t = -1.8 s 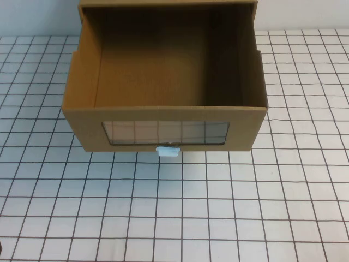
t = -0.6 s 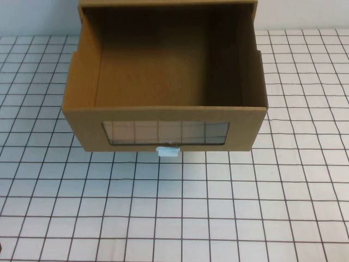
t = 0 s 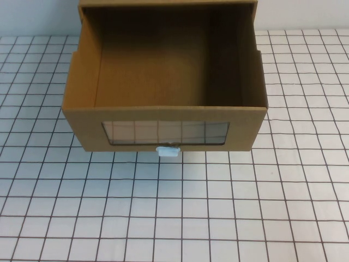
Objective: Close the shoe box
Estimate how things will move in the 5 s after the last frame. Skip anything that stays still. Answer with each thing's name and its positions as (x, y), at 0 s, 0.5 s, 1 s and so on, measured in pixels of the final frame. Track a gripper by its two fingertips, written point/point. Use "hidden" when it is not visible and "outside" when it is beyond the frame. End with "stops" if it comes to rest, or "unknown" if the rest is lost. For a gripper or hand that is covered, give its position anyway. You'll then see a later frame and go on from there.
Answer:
brown cardboard shoe box drawer: (166, 81) (166, 81) (166, 81) (166, 81) (166, 81) (166, 81) (166, 81) (167, 81) (169, 81) (169, 82) (171, 58)
robot's right gripper: outside outside outside outside outside outside (289, 88)/(289, 87) (161, 202)/(161, 202) (111, 235)/(111, 235) (121, 174)/(121, 174) (118, 100)/(118, 100)

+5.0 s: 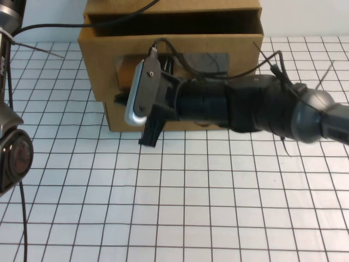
brown cardboard shoe box drawer: (171, 58) (172, 47) (172, 46) (171, 43) (170, 39) stops
robot's left gripper: outside outside outside outside outside outside outside outside (26, 122)/(26, 122) outside outside
robot's right gripper: (118, 100)/(118, 100) (119, 78)/(120, 78) (122, 74)/(122, 74) (117, 54)/(117, 54) outside outside outside outside outside outside outside

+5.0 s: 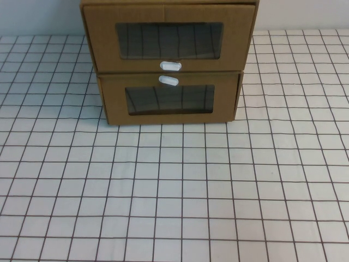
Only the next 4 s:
robot's left gripper: outside outside outside (17, 257)/(17, 257) stops

